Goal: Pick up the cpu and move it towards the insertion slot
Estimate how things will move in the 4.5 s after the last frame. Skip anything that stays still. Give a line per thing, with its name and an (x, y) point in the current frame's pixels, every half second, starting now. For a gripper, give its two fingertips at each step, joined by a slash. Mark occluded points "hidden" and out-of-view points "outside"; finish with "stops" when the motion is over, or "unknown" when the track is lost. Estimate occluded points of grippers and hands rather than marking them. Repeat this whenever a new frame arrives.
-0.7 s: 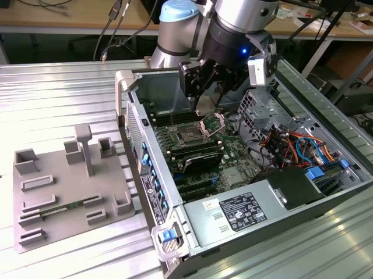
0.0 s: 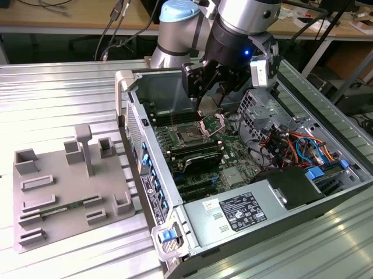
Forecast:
square silver CPU: (207, 105) (210, 105) (212, 105) (215, 105) (217, 105) (219, 105) (223, 105) (224, 104) (225, 102) (225, 101)
gripper: (215, 104)/(196, 108) (217, 104)/(198, 108) (219, 105)/(200, 108) (221, 105)/(203, 108) (223, 105)/(205, 108) (225, 105)/(207, 108) (228, 104)/(211, 107) (230, 104)/(212, 107) (230, 101)/(213, 104) (230, 99)/(213, 102)

